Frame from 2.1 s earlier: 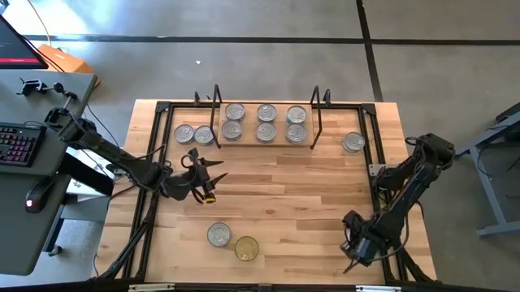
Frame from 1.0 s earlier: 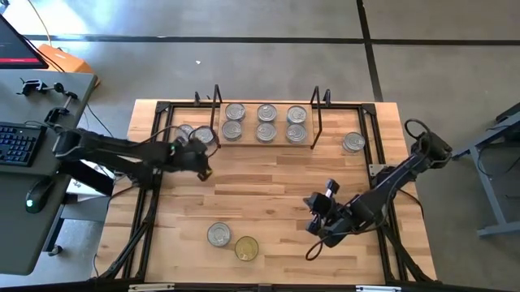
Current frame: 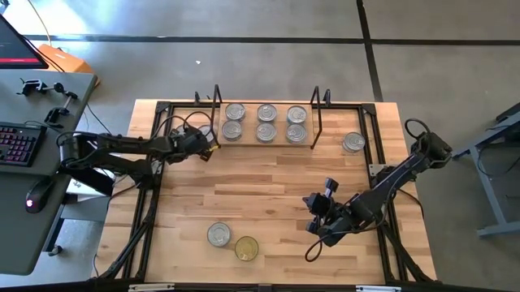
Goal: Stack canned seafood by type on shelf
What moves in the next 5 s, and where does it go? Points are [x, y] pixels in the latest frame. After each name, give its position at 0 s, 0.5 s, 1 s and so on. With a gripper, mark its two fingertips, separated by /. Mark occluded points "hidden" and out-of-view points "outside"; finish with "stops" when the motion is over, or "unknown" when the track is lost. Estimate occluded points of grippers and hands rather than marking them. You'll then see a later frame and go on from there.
silver can with blue label: [206, 135] [206, 135] [206, 135] [203, 139] [194, 147] [192, 147] [197, 146] [201, 148] [206, 151] [214, 160] [236, 172]
robot's left gripper: [198, 141]/[198, 141] [198, 154]/[198, 154] [199, 138]/[199, 138] [200, 142]/[200, 142] [200, 168]/[200, 168] [201, 154]/[201, 154] [190, 142]/[195, 152] [195, 133]/[198, 147] [198, 146]/[199, 153] [204, 154]/[204, 159] [232, 181]/[230, 187]
robot's right gripper: [304, 198]/[304, 198] [304, 198]/[304, 198] [303, 197]/[303, 197] [303, 198]/[303, 198] [302, 199]/[302, 199] [302, 199]/[302, 199] [301, 199]/[301, 199] [301, 200]/[301, 200] [300, 201]/[300, 201] [301, 206]/[301, 206] [292, 197]/[293, 192]

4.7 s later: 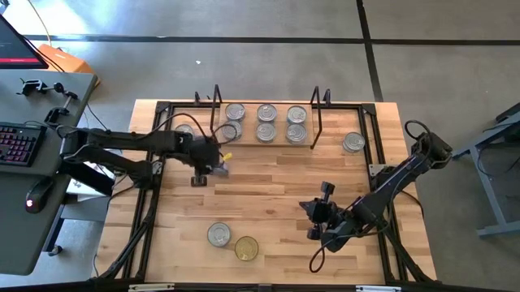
silver can with blue label: [218, 166] [248, 175] [251, 165] [252, 161] [256, 173] [261, 188] [267, 185] [268, 188] [260, 173] [250, 130] [242, 104]
robot's left gripper: [212, 162]/[211, 168] [241, 174]/[240, 178] [244, 166]/[244, 169] [246, 165]/[246, 167] [248, 135]/[247, 143] [251, 159]/[246, 172] [258, 176]/[254, 191] [266, 182]/[262, 198] [261, 182]/[260, 188] [249, 117]/[250, 123] [248, 102]/[250, 108]
robot's right gripper: [300, 203]/[300, 203] [282, 199]/[281, 187] [265, 183]/[259, 185] [255, 167]/[251, 167] [257, 179]/[255, 176] [261, 195]/[260, 188] [270, 187]/[271, 180] [267, 189]/[269, 181] [270, 189]/[275, 174] [279, 198]/[285, 182] [280, 197]/[285, 181]

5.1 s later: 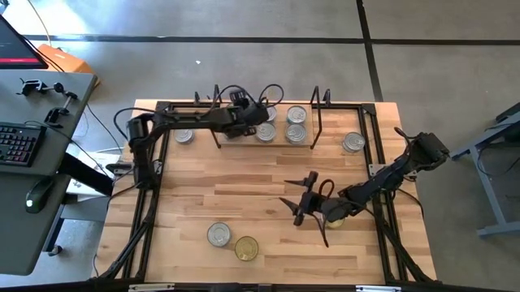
gold can with green label: [332, 217] [332, 217] [332, 217] [332, 217] [332, 217] [332, 217] [332, 217] [332, 217] [332, 217] [330, 215] [317, 207]
robot's left gripper: [246, 101]/[247, 107] [239, 105]/[240, 113] [238, 107]/[240, 118] [239, 104]/[242, 116] [261, 152]/[261, 167] [243, 170]/[245, 184] [239, 147]/[243, 161] [222, 115]/[231, 126] [236, 136]/[239, 150] [232, 166]/[233, 181] [230, 168]/[231, 183]
robot's right gripper: [280, 197]/[285, 182] [279, 199]/[284, 183] [279, 199]/[284, 184] [279, 200]/[284, 184] [279, 199]/[283, 184] [271, 186]/[272, 173] [267, 148]/[270, 134] [270, 121]/[276, 109] [263, 156]/[264, 143] [309, 225]/[309, 212] [327, 218]/[329, 215]

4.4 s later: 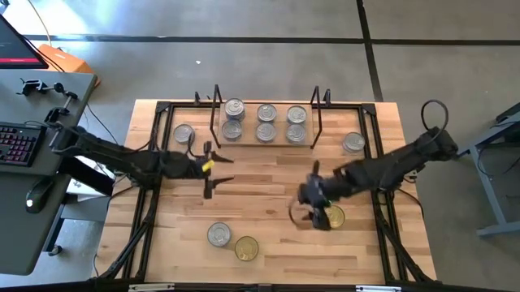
gold can with green label: [332, 217] [320, 208] [307, 200] [294, 191] [282, 183] [274, 180] [262, 178] [257, 175] [255, 176] [256, 182] [256, 181]
robot's left gripper: [235, 162]/[235, 176] [230, 169]/[231, 184] [231, 162]/[232, 176] [235, 168]/[236, 183] [243, 171]/[244, 185] [246, 181]/[245, 193] [254, 191]/[254, 193] [237, 169]/[237, 169] [246, 174]/[246, 174] [236, 177]/[236, 177] [247, 189]/[245, 193]
robot's right gripper: [302, 217]/[301, 203] [332, 219]/[334, 214] [294, 190]/[294, 190] [312, 194]/[312, 194] [267, 196]/[267, 196] [296, 177]/[296, 177] [268, 186]/[268, 186] [269, 170]/[269, 170] [267, 175]/[267, 175] [271, 188]/[271, 188] [263, 186]/[263, 186]

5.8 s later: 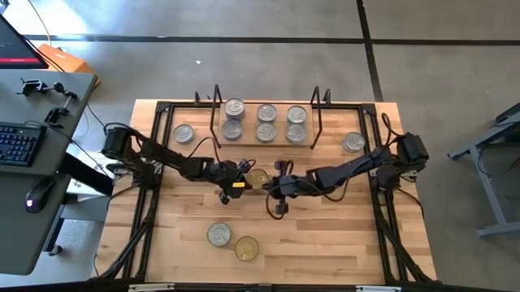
gold can with green label: [258, 179] [256, 177] [255, 177] [256, 175] [258, 170] [256, 170] [258, 170] [266, 171] [269, 161] [271, 151] [268, 127]
robot's left gripper: [252, 188]/[251, 188] [253, 184]/[253, 184] [255, 182]/[255, 182] [256, 180]/[256, 180] [255, 173]/[251, 183] [258, 163]/[255, 175] [256, 166]/[255, 172] [266, 166]/[265, 173] [267, 171]/[266, 178] [261, 139]/[263, 152] [236, 116]/[241, 129]
robot's right gripper: [263, 187]/[263, 186] [266, 193]/[262, 182] [263, 188]/[260, 178] [263, 183]/[262, 178] [264, 178]/[264, 172] [264, 177]/[263, 171] [263, 177]/[263, 165] [272, 179]/[274, 164] [270, 181]/[272, 168] [275, 156]/[277, 150] [268, 121]/[269, 114]

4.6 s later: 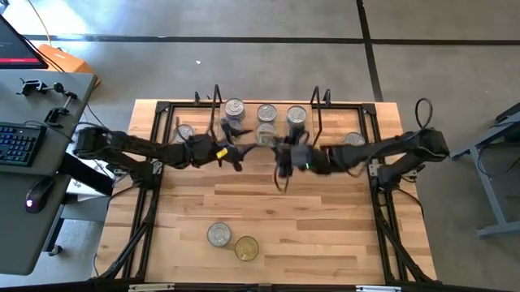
gold can with green label: [269, 140] [267, 123] [266, 113] [266, 112] [266, 111] [267, 107] stops
robot's left gripper: [254, 131]/[257, 143] [229, 111]/[235, 124] [226, 109]/[232, 122] [226, 110]/[232, 122] [227, 110]/[232, 123] [227, 111]/[233, 123] [228, 112]/[234, 125] stops
robot's right gripper: [272, 146]/[274, 139] [268, 117]/[269, 111] [268, 119]/[268, 111] [269, 119]/[270, 108] [269, 120]/[269, 111] [267, 115]/[267, 109] [268, 115]/[268, 109] [268, 114]/[268, 107] [268, 113]/[269, 105] [267, 117]/[268, 105] [263, 137]/[264, 123]

